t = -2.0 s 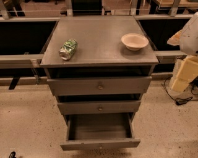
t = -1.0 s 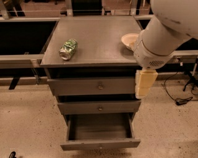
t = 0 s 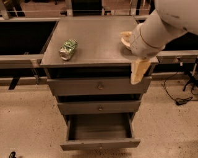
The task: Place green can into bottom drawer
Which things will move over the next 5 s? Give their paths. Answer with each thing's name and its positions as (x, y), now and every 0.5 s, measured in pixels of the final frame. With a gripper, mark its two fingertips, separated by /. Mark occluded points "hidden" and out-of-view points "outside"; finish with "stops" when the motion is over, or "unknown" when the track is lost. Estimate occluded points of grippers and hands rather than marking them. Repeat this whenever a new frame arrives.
robot gripper: (120, 34)/(134, 83) (113, 33)/(134, 78) (106, 31)/(133, 73) (94, 30)/(129, 65) (74, 30)/(115, 51) (66, 35)/(109, 48) (62, 36)/(106, 47) (60, 31)/(103, 41) (58, 25)/(100, 35) (59, 26)/(98, 36) (59, 28)/(97, 38)

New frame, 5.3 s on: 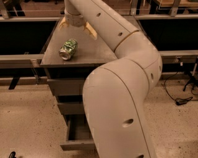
green can: (68, 49) (68, 49) (68, 49) (68, 49) (68, 50) (72, 49) (79, 49) (85, 55) (89, 67) (97, 74) (106, 81)
robot gripper: (59, 29)/(96, 39) (59, 33)/(92, 42) (59, 38)/(88, 45) (60, 42)/(83, 48) (63, 45)/(78, 50) (67, 44)/(81, 50) (75, 44)/(88, 51) (83, 49)/(95, 59) (89, 60)/(100, 71) (98, 67)/(108, 79) (106, 75)/(116, 87)

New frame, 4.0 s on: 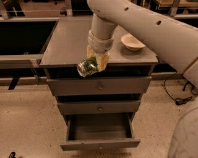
green can: (89, 67) (97, 74) (106, 81) (114, 87) (118, 94) (117, 97) (117, 102) (116, 108) (116, 114) (117, 118) (116, 122)
robot gripper: (89, 60)/(100, 71) (98, 67)/(108, 79) (106, 75)/(116, 87) (115, 81)/(124, 94) (119, 89)/(124, 102) (119, 92)/(123, 105) (119, 97)/(122, 109) (119, 103)/(121, 115) (118, 110)/(120, 121) (119, 113)/(119, 125) (118, 117)/(118, 129)

